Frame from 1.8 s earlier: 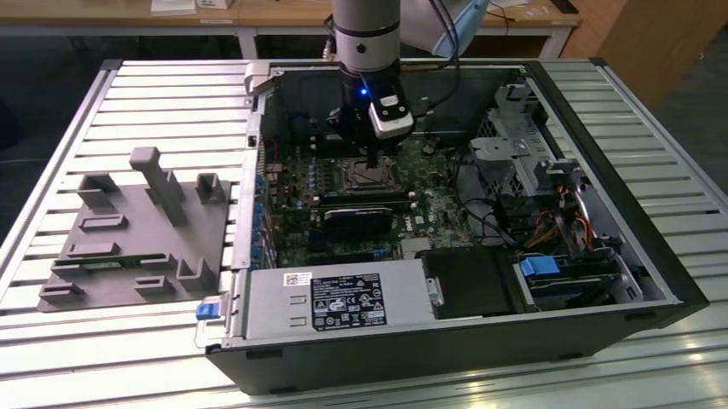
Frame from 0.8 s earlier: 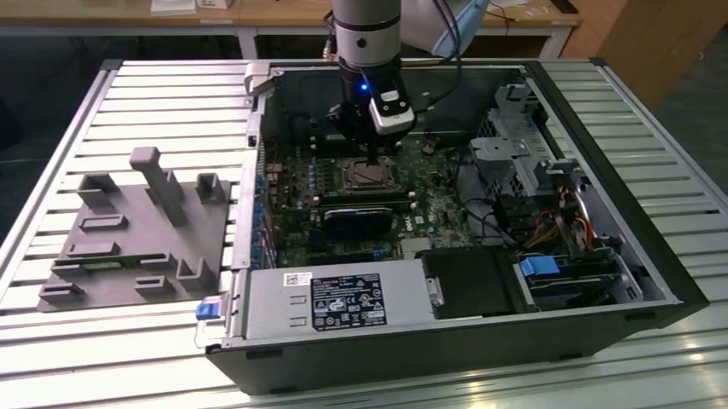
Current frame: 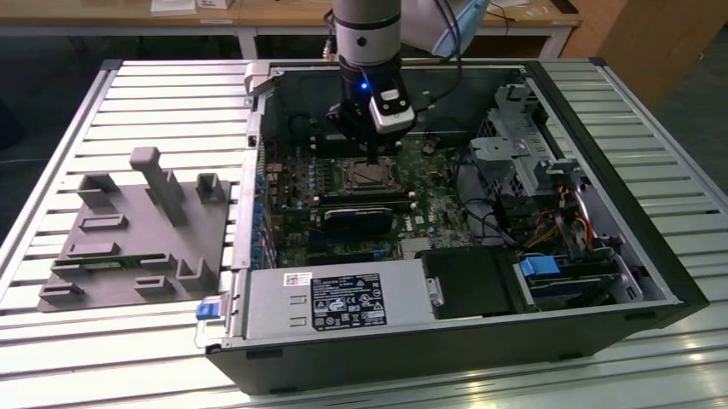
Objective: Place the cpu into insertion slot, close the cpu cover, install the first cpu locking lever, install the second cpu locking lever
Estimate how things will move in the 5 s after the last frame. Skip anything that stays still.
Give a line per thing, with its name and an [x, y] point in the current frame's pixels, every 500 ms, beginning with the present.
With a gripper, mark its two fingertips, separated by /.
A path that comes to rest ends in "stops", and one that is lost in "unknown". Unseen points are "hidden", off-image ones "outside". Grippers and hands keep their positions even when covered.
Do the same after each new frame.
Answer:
gripper: [374, 166]/[374, 166] [374, 165]/[374, 165] [374, 164]/[374, 164] [374, 164]/[374, 164] [369, 165]/[369, 165] [369, 166]/[369, 166] [369, 168]/[369, 168] [370, 172]/[370, 172] [371, 176]/[371, 176] [372, 181]/[371, 181] [372, 183]/[372, 183]

